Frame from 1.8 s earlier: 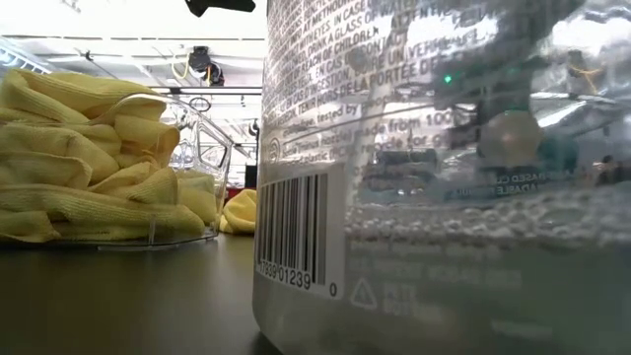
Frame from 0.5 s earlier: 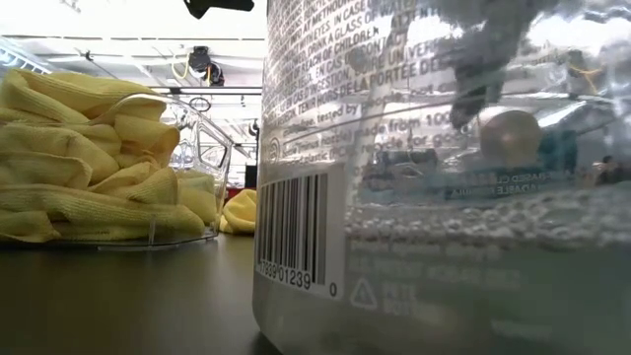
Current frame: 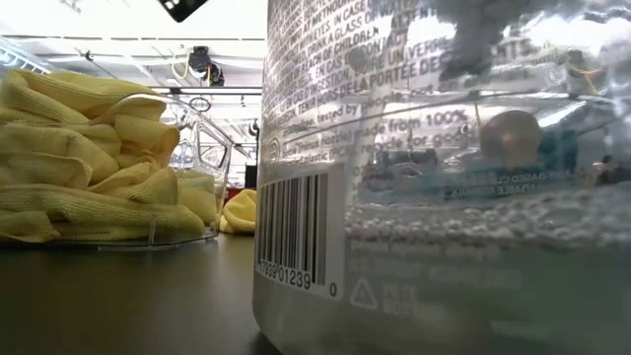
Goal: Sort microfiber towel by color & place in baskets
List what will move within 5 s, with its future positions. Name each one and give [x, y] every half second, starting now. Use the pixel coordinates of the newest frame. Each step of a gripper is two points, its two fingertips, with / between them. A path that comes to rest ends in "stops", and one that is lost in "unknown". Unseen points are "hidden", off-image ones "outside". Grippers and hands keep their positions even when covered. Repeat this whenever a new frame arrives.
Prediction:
yellow microfiber towel: hidden hidden hidden hidden hidden hidden hidden hidden [15, 94] [75, 68] [109, 67]
robot's right gripper: [439, 66]/[438, 82] [435, 33]/[428, 55] outside/[437, 19] outside outside outside/[444, 6] outside/[443, 6] outside/[443, 6] outside/[442, 5] outside/[439, 8] outside/[435, 12]

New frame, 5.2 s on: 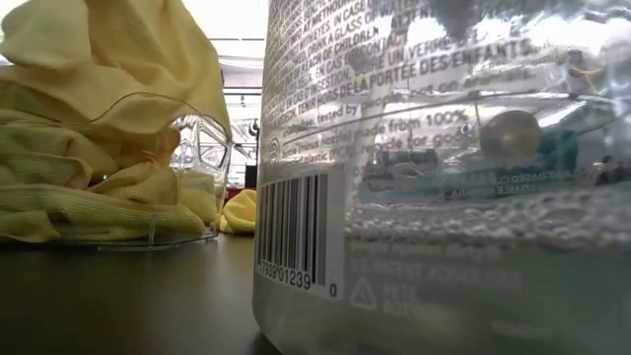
yellow microfiber towel: [116, 74] [114, 83] [111, 92] [101, 118] [91, 133] [91, 138] [91, 138] [91, 138] [91, 139] [94, 140] [107, 134]
robot's left gripper: outside [158, 30]/[158, 30] [146, 39]/[146, 39] [123, 141]/[122, 141] [115, 178]/[114, 178] [131, 102]/[110, 91] [111, 15]/outside [108, 56]/[7, 11] [98, 83]/[38, 65] [64, 90]/[60, 89] [119, 68]/[119, 68]
robot's right gripper: outside/[435, 12] outside/[435, 14] outside/[433, 15] outside/[422, 2] outside stops

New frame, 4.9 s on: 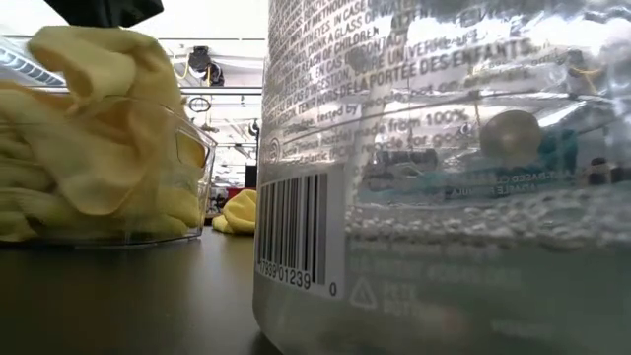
yellow microfiber towel: [107, 128] [110, 159] [113, 177] [103, 163] [101, 161] [101, 161] [101, 161] [101, 161] [101, 161] [81, 161] [81, 161]
clear plastic basket: [102, 176] [102, 176] [98, 174] [95, 171] [95, 171] [95, 171] [95, 171] [95, 171] [95, 171] [86, 167] [86, 167]
robot's left gripper: [112, 57]/[112, 56] [113, 137]/[112, 137] [101, 195]/[98, 195] [124, 134]/[105, 129] [111, 29]/[86, 9] outside outside outside outside outside outside

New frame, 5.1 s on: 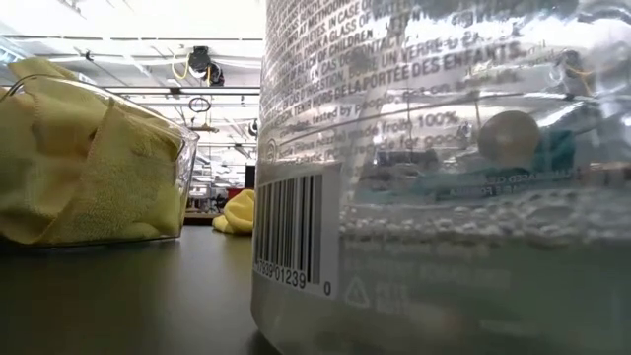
teal microfiber towel: hidden [78, 30] [195, 38] [272, 51] [291, 47] [310, 43] [359, 53] [429, 73] [457, 99] [456, 130] [454, 157]
robot's right gripper: outside outside outside outside outside outside/[315, 2] [350, 7]/[350, 8] [422, 42]/[422, 42] [462, 92]/[462, 92] [449, 133]/[449, 133] [440, 177]/[440, 177]

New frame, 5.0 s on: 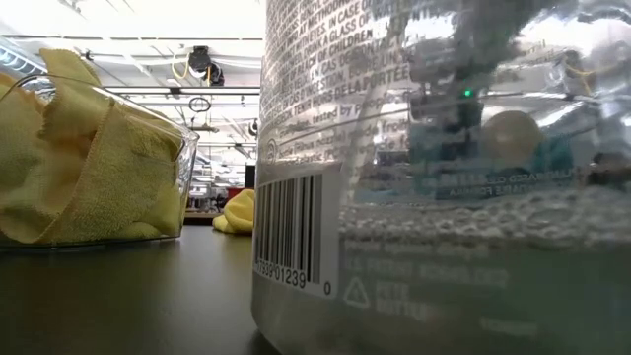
teal microfiber towel: [454, 156] [457, 172] [457, 171] [456, 168] [456, 166] [459, 171] stops
robot's right gripper: [440, 175]/[440, 175] [448, 211]/[448, 211] [446, 211]/[449, 213] [434, 172]/[441, 178] [429, 143]/[435, 151] [439, 165]/[439, 166] [455, 204]/[455, 204] [457, 181]/[459, 183] [461, 120]/[468, 129] [474, 43]/[473, 65] outside/[460, 4]

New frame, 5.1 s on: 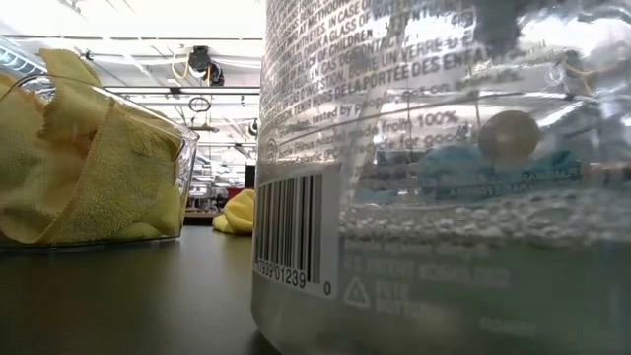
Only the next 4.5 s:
teal microfiber towel: hidden hidden hidden hidden hidden hidden hidden [498, 65] [469, 60] [461, 67]
robot's right gripper: outside outside outside outside outside outside outside outside outside [489, 4]/[489, 4]

